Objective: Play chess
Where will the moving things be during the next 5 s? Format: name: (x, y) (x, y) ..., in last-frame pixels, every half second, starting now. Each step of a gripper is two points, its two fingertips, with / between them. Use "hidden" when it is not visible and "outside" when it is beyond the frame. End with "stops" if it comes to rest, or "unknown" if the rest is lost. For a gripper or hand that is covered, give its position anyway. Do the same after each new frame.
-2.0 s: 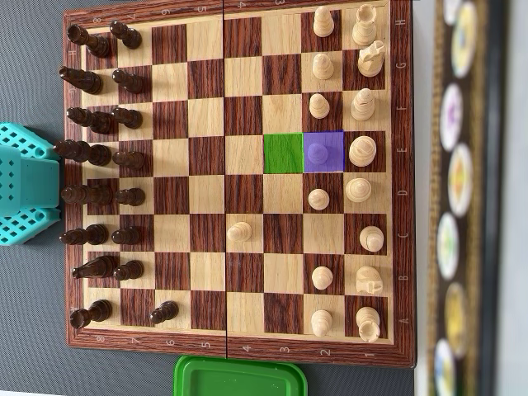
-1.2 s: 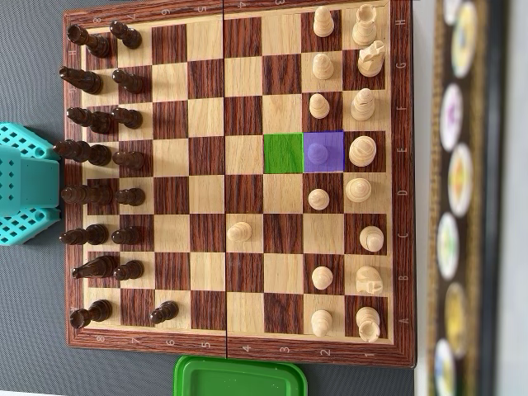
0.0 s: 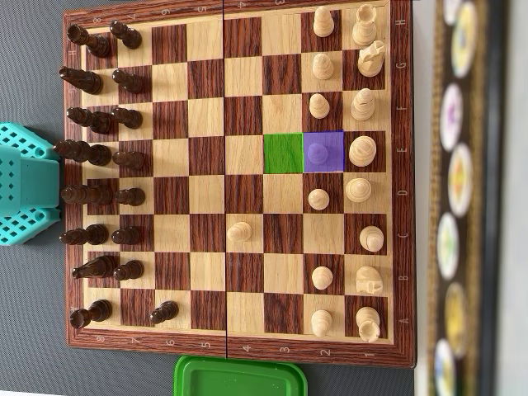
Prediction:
gripper: outside outside outside outside outside outside outside (78, 118)/(79, 145) (128, 131)/(130, 153) (215, 133)/(219, 153) (261, 131)/(265, 151)

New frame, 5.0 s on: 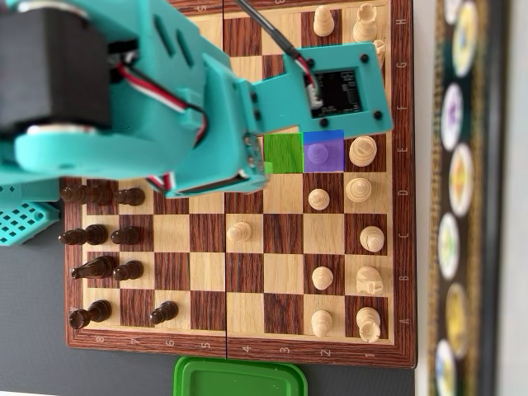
gripper: (261, 131)/(265, 151) (291, 131)/(294, 150) (311, 131)/(314, 149) (320, 132)/(324, 150) (321, 133)/(324, 151) (319, 136)/(322, 153) (323, 135)/(326, 153) (324, 134)/(327, 152) (324, 139)/(325, 144) (322, 138)/(323, 143) (296, 138)/(298, 144)

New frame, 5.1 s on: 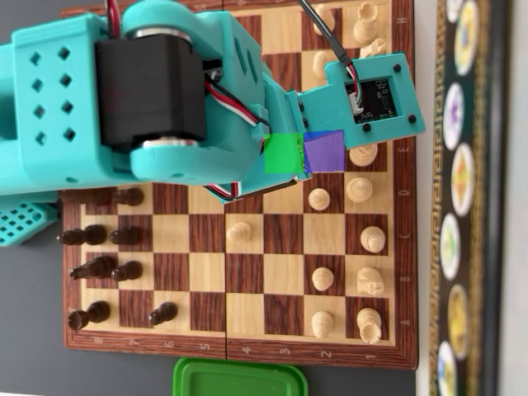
gripper: (291, 139)/(292, 144) (285, 141)/(286, 146) (286, 142)/(287, 148) (285, 140)/(287, 145) (286, 140)/(289, 153) (286, 140)/(289, 154) (285, 139)/(287, 145) (284, 127)/(286, 133) (284, 135)/(287, 142) (286, 132)/(289, 139) (286, 129)/(288, 136)

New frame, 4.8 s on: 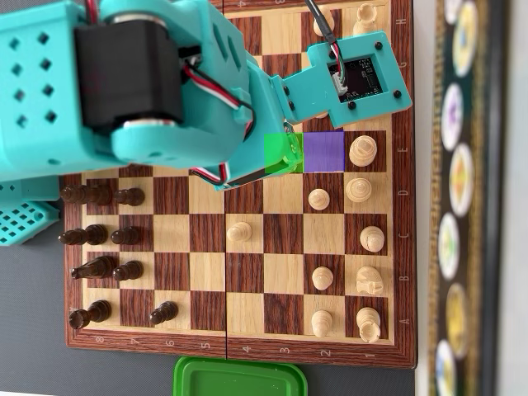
gripper: (286, 129)/(288, 136) (286, 128)/(288, 135) (285, 123)/(287, 130) (290, 123)/(293, 130) (292, 124)/(294, 132) (292, 124)/(294, 130) (289, 130)/(290, 135) (286, 135)/(288, 141) (282, 137)/(284, 142) (282, 137)/(285, 145) (282, 137)/(286, 149)

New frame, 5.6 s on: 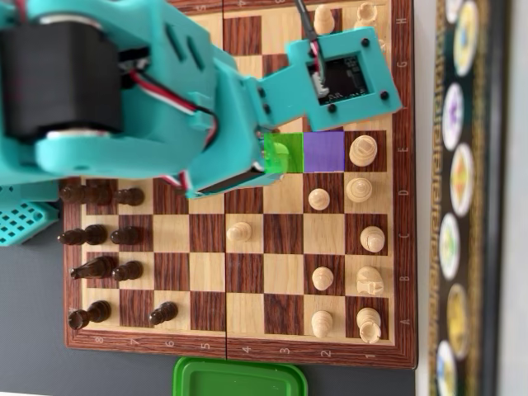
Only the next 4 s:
gripper: (278, 131)/(282, 145) (206, 179)/(207, 194) (187, 170)/(186, 188) (118, 131)/(117, 159) outside outside outside outside outside

